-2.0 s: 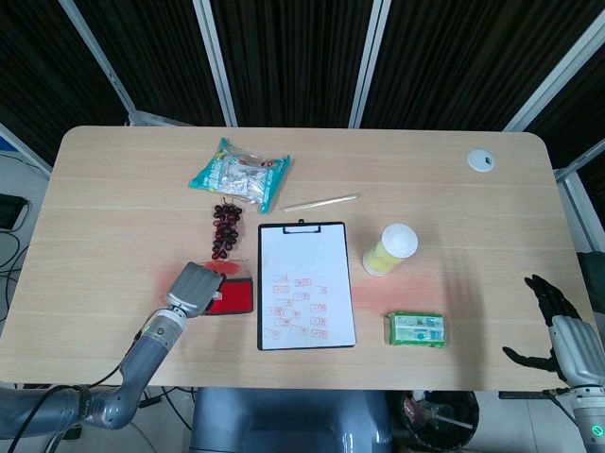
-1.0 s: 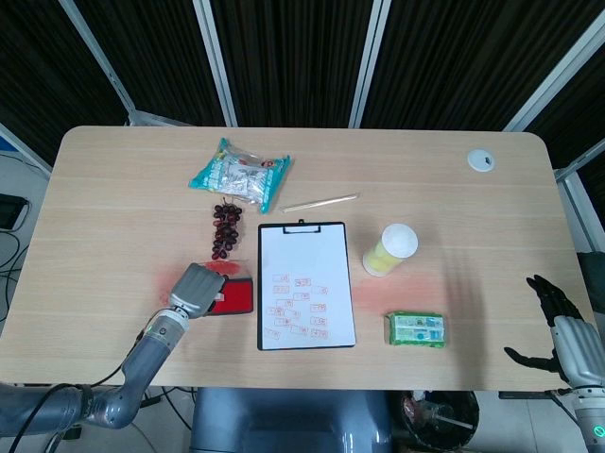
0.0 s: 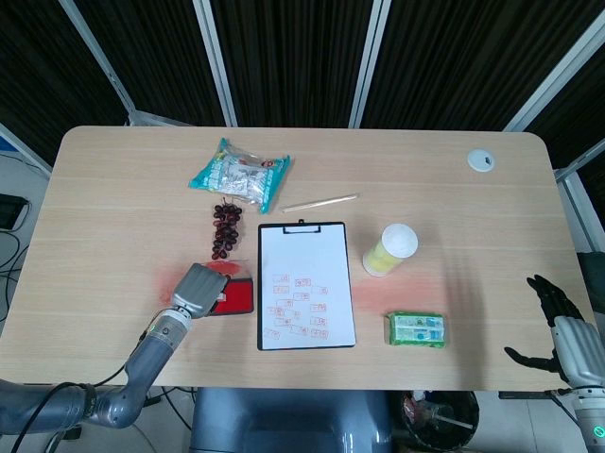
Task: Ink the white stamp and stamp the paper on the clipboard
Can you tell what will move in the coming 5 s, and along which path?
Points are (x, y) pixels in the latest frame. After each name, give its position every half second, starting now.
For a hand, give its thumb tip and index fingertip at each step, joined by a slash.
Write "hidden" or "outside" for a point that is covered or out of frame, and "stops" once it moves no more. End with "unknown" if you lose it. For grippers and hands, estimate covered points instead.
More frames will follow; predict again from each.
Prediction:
white stamp: (216, 296) (216, 296) (216, 294) (218, 295) (219, 297) (220, 297) (226, 296) (244, 294) hidden hidden hidden
left hand: (217, 302)/(221, 290) (218, 301)/(222, 289) (219, 299)/(223, 287) (221, 300)/(224, 288) (222, 303)/(225, 291) (223, 302)/(226, 290) (230, 301)/(233, 289) (253, 304)/(257, 293) (280, 325)/(284, 314) (290, 333)/(295, 323) (294, 337)/(300, 328)

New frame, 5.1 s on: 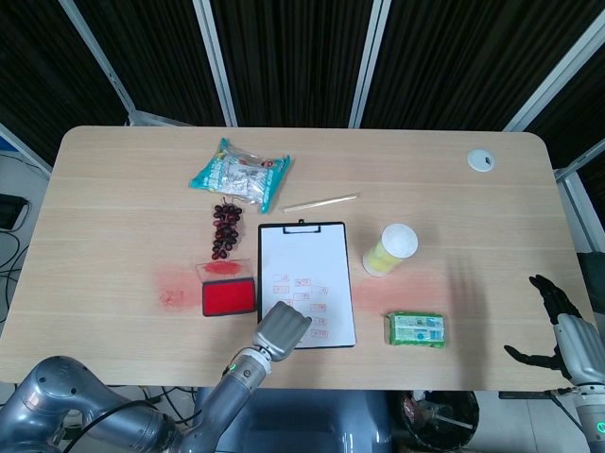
white stamp: hidden hidden hidden hidden hidden hidden hidden hidden hidden (262, 312) (203, 304)
left hand: (295, 338)/(301, 328) (295, 337)/(301, 327) (295, 337)/(301, 327) (295, 337)/(301, 327) (295, 337)/(301, 327) (295, 337)/(301, 328) (296, 338)/(302, 328) (297, 336)/(302, 326) (302, 331)/(307, 321) (262, 317)/(268, 306) (204, 310)/(207, 298)

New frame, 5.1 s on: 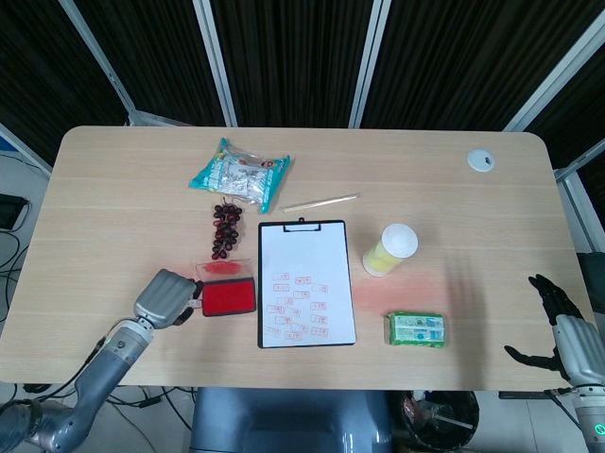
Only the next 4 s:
white stamp: (191, 303) (176, 302) (174, 302) (173, 302) (171, 302) (168, 301) stops
left hand: (192, 309)/(195, 296) (175, 306)/(178, 295) (174, 307)/(176, 295) (173, 307)/(175, 295) (170, 306)/(173, 295) (169, 306)/(172, 293) (167, 306)/(171, 294) (162, 311)/(172, 287) (155, 309)/(171, 258)

